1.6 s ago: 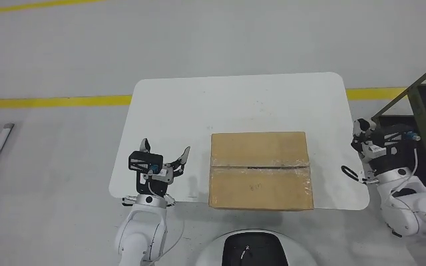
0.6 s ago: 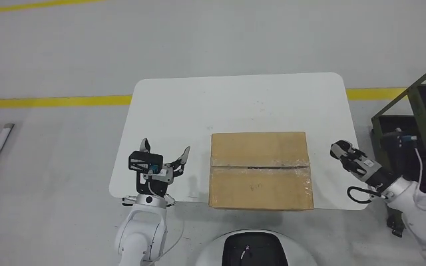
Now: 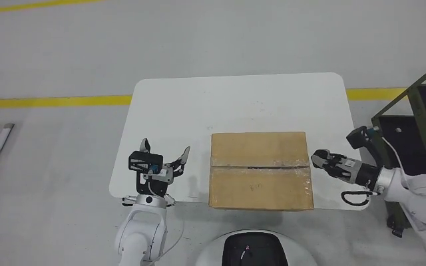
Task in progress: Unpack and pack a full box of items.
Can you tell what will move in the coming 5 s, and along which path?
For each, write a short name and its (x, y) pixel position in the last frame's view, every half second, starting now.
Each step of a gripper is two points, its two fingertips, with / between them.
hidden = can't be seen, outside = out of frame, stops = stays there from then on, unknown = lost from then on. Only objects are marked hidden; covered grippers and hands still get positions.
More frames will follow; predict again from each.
strip of clear packing tape: (260, 167) (258, 168) (255, 169) (254, 170) (254, 170) (253, 170) (251, 169) (250, 166) (248, 163) (241, 155) (236, 152)
robot's right gripper: (310, 158)/(311, 157) (300, 161)/(308, 155) (296, 163)/(303, 157) (297, 164)/(305, 155) (292, 169)/(299, 161) (289, 169)/(291, 166) (285, 159)/(286, 159) (281, 151)/(281, 151) (281, 149)/(281, 149) (261, 134)/(261, 134) (253, 133)/(253, 132)

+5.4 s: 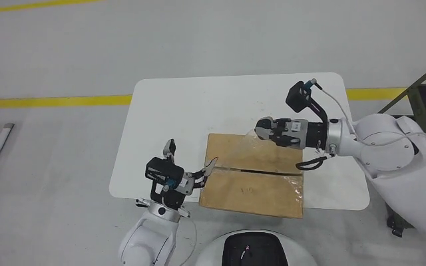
strip of clear packing tape: (236, 152) (236, 152) (236, 152) (234, 153) (237, 156) (232, 163) (202, 156) (182, 156) (181, 156) (169, 163) (170, 162)
robot's left gripper: (169, 140)/(219, 160) (177, 142)/(226, 165) (210, 153)/(254, 182) (219, 153)/(259, 182) (232, 153)/(242, 159) (229, 153)/(230, 153) (194, 139)/(195, 139) (165, 136)/(170, 136) (141, 146)/(172, 138) (137, 161)/(157, 139) (140, 159)/(161, 139)
robot's right gripper: (254, 130)/(254, 130) (255, 134)/(255, 134) (254, 132)/(254, 132) (252, 135)/(252, 135) (253, 137)/(253, 136) (257, 136)/(271, 116) (273, 149)/(280, 134) (267, 166)/(267, 166) (262, 175)/(262, 175) (263, 174)/(263, 174) (257, 171)/(257, 171)

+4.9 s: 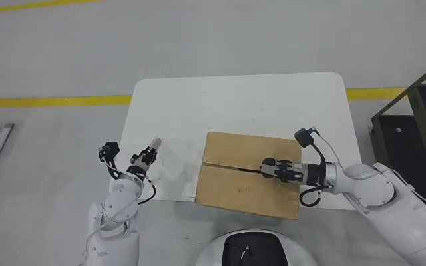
brown cardboard box: (250, 175) (250, 175) (251, 174) (252, 173) (253, 173) (254, 172) (255, 169) (256, 167) (256, 167) (250, 168) (245, 169)
strip of clear packing tape: (170, 162) (170, 163) (168, 164) (167, 166) (166, 166) (162, 163) (159, 166) (160, 171) stops
robot's left gripper: (140, 159)/(161, 139) (148, 164)/(162, 139) (156, 177)/(160, 143) (143, 177)/(157, 148) (137, 182)/(158, 158) (133, 176)/(150, 149) (119, 166)/(131, 134) (125, 158)/(134, 125) (177, 160)/(189, 129) stops
robot's right gripper: (259, 168)/(259, 168) (257, 177)/(257, 177) (259, 174)/(259, 174) (261, 172)/(261, 172) (263, 170)/(263, 170) (265, 168)/(265, 168) (266, 163)/(266, 163) (269, 149)/(269, 149) (297, 125)/(301, 123) (320, 151)/(320, 151) (295, 173)/(295, 173)

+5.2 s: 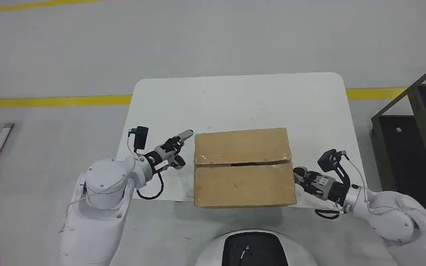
brown cardboard box: (243, 169) (243, 169) (243, 169) (243, 169) (243, 169) (243, 168) (240, 163) (235, 155) (236, 153) (235, 151) (238, 155)
robot's left gripper: (180, 160)/(192, 130) (194, 157)/(213, 134) (196, 141)/(233, 146) (209, 132)/(248, 160) (220, 133)/(251, 173) (234, 136)/(251, 178) (221, 117)/(237, 155) (216, 105)/(232, 143) (224, 106)/(233, 143) (229, 125)/(229, 127) (234, 129)/(234, 130)
robot's right gripper: (290, 174)/(290, 173) (300, 155)/(301, 155) (303, 152)/(304, 151) (303, 153)/(303, 153) (302, 156)/(302, 156) (305, 157)/(305, 157) (305, 158)/(305, 158) (301, 160)/(302, 160) (294, 153)/(294, 153) (293, 153)/(293, 153) (300, 146)/(300, 146)

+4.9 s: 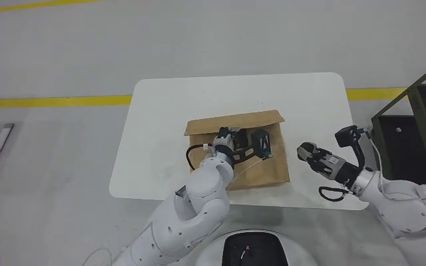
brown cardboard box: (236, 152) (244, 164) (247, 167) (247, 167) (247, 156) stops
robot's left gripper: (232, 127)/(232, 127) (241, 138)/(241, 139) (244, 136)/(245, 142) (238, 98)/(244, 137) (240, 83)/(245, 120) (242, 87)/(245, 123) (240, 84)/(245, 121) (212, 97)/(233, 136) (192, 119)/(223, 157) stops
robot's right gripper: (297, 149)/(297, 149) (307, 141)/(307, 141) (304, 141)/(305, 140) (312, 142)/(313, 142) (319, 144)/(319, 144) (319, 148)/(319, 147) (315, 146)/(315, 146) (299, 160)/(299, 159) (294, 163)/(295, 163) (289, 169)/(294, 167) (282, 177)/(285, 174)

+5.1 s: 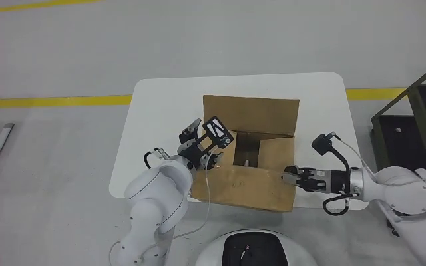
brown cardboard box: (246, 157) (243, 148) (240, 142) (240, 142) (240, 142) (241, 147) (241, 154) (238, 154) stops
robot's left gripper: (192, 119)/(223, 157) (192, 111)/(227, 147) (211, 110)/(242, 149) (228, 120)/(252, 163) (239, 133)/(262, 180) (217, 131)/(243, 176) (213, 132)/(239, 176) (213, 132)/(239, 177) (213, 132)/(239, 177) (224, 134)/(251, 174) (207, 134)/(230, 167)
robot's right gripper: (281, 178)/(282, 176) (277, 167)/(277, 167) (279, 164)/(279, 164) (281, 162)/(285, 150) (292, 156)/(300, 143) (275, 185)/(275, 185) (271, 198)/(271, 198) (308, 158)/(308, 158) (278, 180)/(278, 180) (291, 163)/(291, 162) (292, 170)/(293, 169)

